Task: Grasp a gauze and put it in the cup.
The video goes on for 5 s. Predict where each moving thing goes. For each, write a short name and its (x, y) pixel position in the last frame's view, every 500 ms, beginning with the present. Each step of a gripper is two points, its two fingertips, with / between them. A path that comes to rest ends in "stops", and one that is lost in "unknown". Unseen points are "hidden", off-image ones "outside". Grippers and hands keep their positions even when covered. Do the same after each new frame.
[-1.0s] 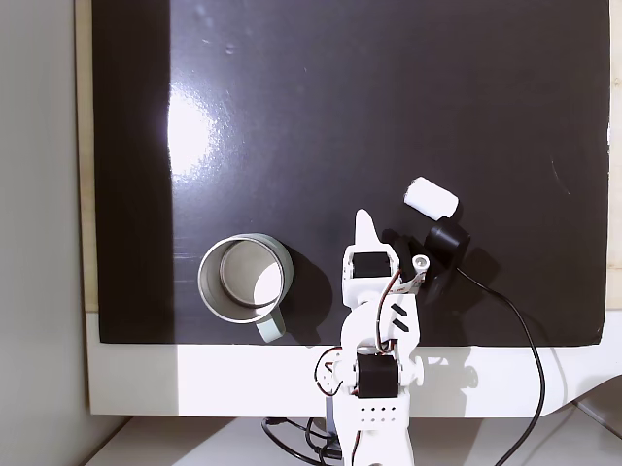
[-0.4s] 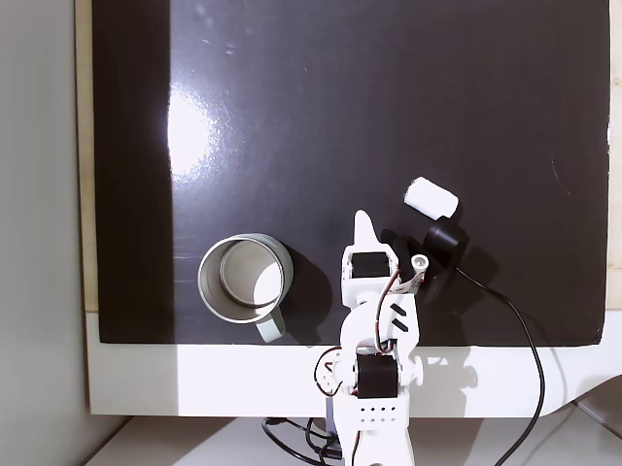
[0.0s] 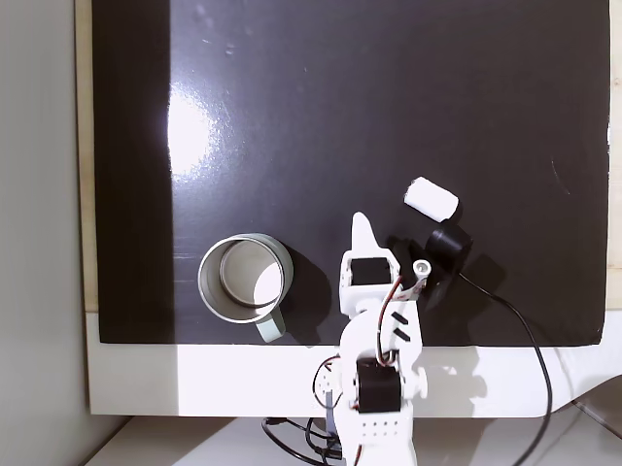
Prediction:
gripper: (364, 214)/(364, 214) (391, 215)/(391, 215) (429, 216)/(429, 216) (428, 215)/(449, 186) (430, 217)/(461, 171) (423, 222)/(449, 180) (416, 227)/(420, 220) (405, 225)/(409, 218) (380, 224)/(383, 216) (275, 254)/(273, 245) (245, 286)/(240, 279)

